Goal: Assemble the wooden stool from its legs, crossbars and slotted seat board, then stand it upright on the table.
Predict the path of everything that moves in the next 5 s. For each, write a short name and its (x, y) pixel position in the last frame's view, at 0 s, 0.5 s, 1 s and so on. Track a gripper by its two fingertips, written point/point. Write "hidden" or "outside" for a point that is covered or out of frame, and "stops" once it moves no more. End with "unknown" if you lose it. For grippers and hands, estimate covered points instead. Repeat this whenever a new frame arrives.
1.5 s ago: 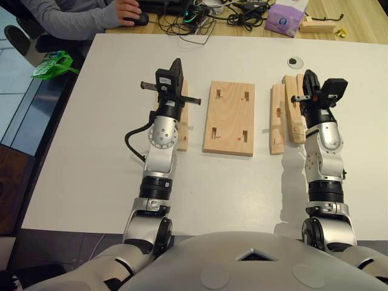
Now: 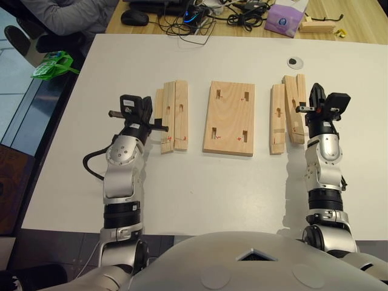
wooden leg marked 4: (168, 117) (168, 117) (168, 117) (168, 118) (170, 118) (171, 118) (171, 118) (171, 118) (172, 118) (175, 118) (176, 118)
left gripper: (146, 97)/(150, 96) (147, 109)/(156, 110) (148, 122)/(163, 125) (145, 122)/(161, 126) (150, 118)/(166, 126) (169, 94)/(183, 106) (161, 108)/(173, 120) (153, 122)/(164, 134) (146, 126)/(170, 138) (142, 125)/(172, 133) (139, 120)/(168, 121)
right gripper: (315, 84)/(318, 84) (315, 87)/(318, 87) (315, 90)/(318, 90) (315, 93)/(318, 93) (319, 90)/(322, 90) (319, 90)/(323, 90) (319, 92)/(322, 92) (318, 94)/(321, 94) (318, 93)/(321, 93) (316, 91)/(319, 91) (306, 85)/(309, 85)

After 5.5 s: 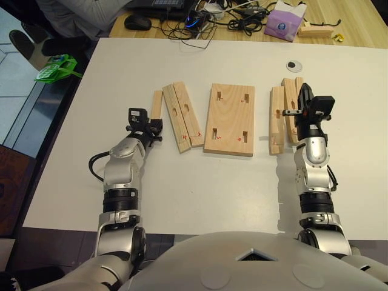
wooden leg marked 4: (176, 118) (188, 119) stops
wooden leg marked 2: (188, 114) (201, 116) stops
black-tipped wooden crossbar: (156, 109) (175, 110) (193, 77) (210, 44) (235, 38) (254, 45) (260, 49) (267, 45) (293, 43) (306, 59) (312, 77)
left gripper: (151, 120)/(161, 120) (166, 121)/(177, 122) (179, 92)/(191, 97) (192, 63)/(205, 71) (212, 57)/(224, 68) (228, 63)/(239, 76) (233, 67)/(244, 80) (205, 62)/(224, 79) (184, 56)/(208, 72) (175, 54)/(200, 68) (176, 53)/(200, 67)
right gripper: (304, 84)/(307, 84) (299, 76)/(307, 76) (282, 53)/(289, 57) (266, 30)/(270, 38) (266, 16)/(270, 29) (266, 20)/(270, 29) (265, 23)/(269, 32) (274, 17)/(277, 26) (299, 20)/(304, 26) (309, 39)/(317, 42) (312, 61)/(322, 63)

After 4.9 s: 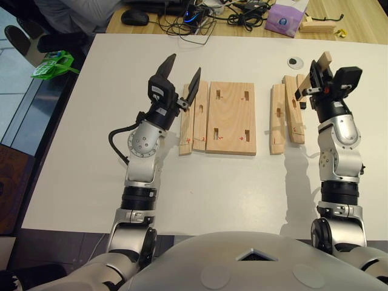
wooden leg marked 3: (294, 110) (294, 109) (293, 109) (292, 110) (290, 110) (288, 111) (288, 112) (289, 113) (296, 114) (300, 115) (300, 115)
black-tipped wooden crossbar: (313, 76) (307, 80) (300, 84) (298, 86) (300, 87) (301, 88) (298, 89) (300, 90) (311, 92) (314, 93) (314, 92)
left gripper: (176, 53)/(201, 67) (174, 50)/(199, 64) (172, 47)/(197, 60) (171, 48)/(197, 60) (173, 53)/(197, 64) (173, 56)/(198, 67) (173, 56)/(198, 67) (173, 56)/(197, 67) (177, 58)/(201, 69) (179, 60)/(204, 69) (179, 64)/(203, 73)
right gripper: (313, 61)/(323, 62) (306, 64)/(316, 66) (299, 68)/(309, 70) (296, 71)/(307, 73) (300, 72)/(310, 74) (302, 74)/(311, 75) (296, 75)/(306, 76) (299, 76)/(309, 78) (304, 90)/(316, 91) (306, 87)/(326, 88) outside

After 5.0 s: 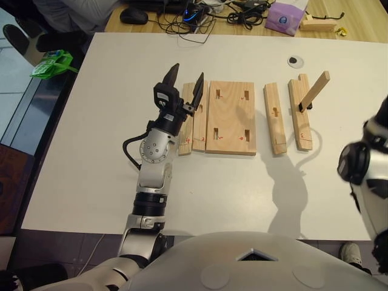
wooden leg marked 1: (275, 118) (279, 119) (275, 118) (276, 118) (273, 118) (264, 119) (263, 119) (269, 118) (276, 116) stops
wooden leg marked 3: (300, 115) (304, 115) (295, 117) (296, 117) (292, 118) (280, 121) (278, 121) (284, 120) (290, 92) (267, 36) (232, 39)
black-tipped wooden crossbar: (314, 92) (316, 93) (304, 95) (309, 95) (309, 100) (303, 117) (301, 121) (305, 117) (318, 83) (293, 11) (252, 7)
black-tipped wooden crossbar: (306, 92) (310, 92) (326, 103) (326, 103) (327, 103) hidden (325, 104) (324, 105) (327, 104) hidden hidden
left gripper: (179, 63)/(203, 72) (175, 76)/(199, 82) (165, 69)/(189, 75) (166, 68)/(190, 73) (167, 67)/(192, 72) (168, 65)/(193, 69) (165, 67)/(190, 71) (162, 67)/(187, 72) (159, 61)/(184, 65) (198, 21)/(205, 15) (198, 15)/(205, 4)
right gripper: outside (318, 85)/(339, 75) (335, 78)/(358, 78) (330, 29)/(358, 29) (316, 0)/(348, 0) (305, 1)/(335, 0) (276, 109)/(296, 102) (281, 136)/(297, 131) (293, 118)/(308, 115) (291, 67)/(301, 53) (267, 65)/(270, 44)

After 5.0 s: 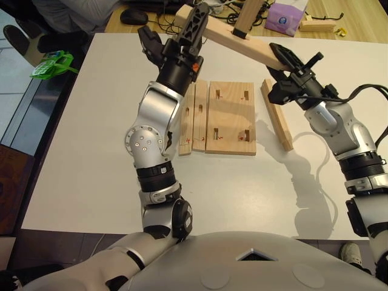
wooden leg marked 3: (232, 39) (223, 44) (215, 48) (204, 68) (194, 89) (192, 91) (193, 88) (198, 94) (204, 91) (211, 91) (205, 87)
black-tipped wooden crossbar: (252, 7) (243, 11) (233, 15) (230, 52) (226, 90) (226, 98) (227, 99) (229, 103) (234, 98) (241, 96) (235, 94)
left gripper: (198, 15)/(205, 4) (192, 20)/(198, 12) (187, 26)/(192, 20) (183, 43)/(191, 40) (178, 61)/(190, 60) (181, 62)/(193, 61) (186, 58)/(197, 57) (192, 63)/(203, 63) (197, 58)/(210, 57) (205, 57)/(218, 56) (197, 52)/(211, 50)
right gripper: (267, 65)/(270, 44) (260, 71)/(266, 52) (253, 77)/(261, 59) (264, 90)/(278, 66) (275, 103)/(295, 73) (270, 112)/(292, 83) (261, 119)/(284, 95) (258, 118)/(281, 93) (251, 118)/(274, 93) (247, 118)/(271, 94) (238, 119)/(262, 95)

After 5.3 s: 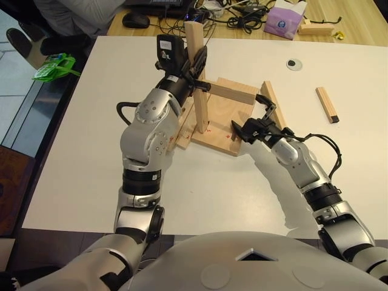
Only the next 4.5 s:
slotted wooden seat board: (226, 116) (228, 117) (231, 117) (232, 117) (232, 117) (232, 117) (232, 117) (233, 118) stops
wooden leg marked 3: (199, 83) (200, 84) (201, 85) (201, 85) (201, 84) (202, 85) (204, 86) (205, 89) stops
black-tipped wooden crossbar: (229, 92) (230, 93) (231, 94) (232, 94) (232, 95) (233, 97) (236, 98) stops
left gripper: (190, 49)/(206, 46) (189, 50)/(205, 47) (188, 51)/(205, 48) (188, 52)/(205, 48) (187, 52)/(205, 47) (188, 54)/(206, 49) (189, 55)/(209, 49) (192, 59)/(211, 54) (194, 62)/(212, 58) (193, 62)/(211, 57)
right gripper: (232, 120)/(256, 95) (234, 121)/(257, 95) (237, 122)/(259, 96) (237, 122)/(257, 95) (237, 122)/(254, 94) (237, 122)/(252, 93) (237, 122)/(252, 93) (238, 124)/(252, 95) stops

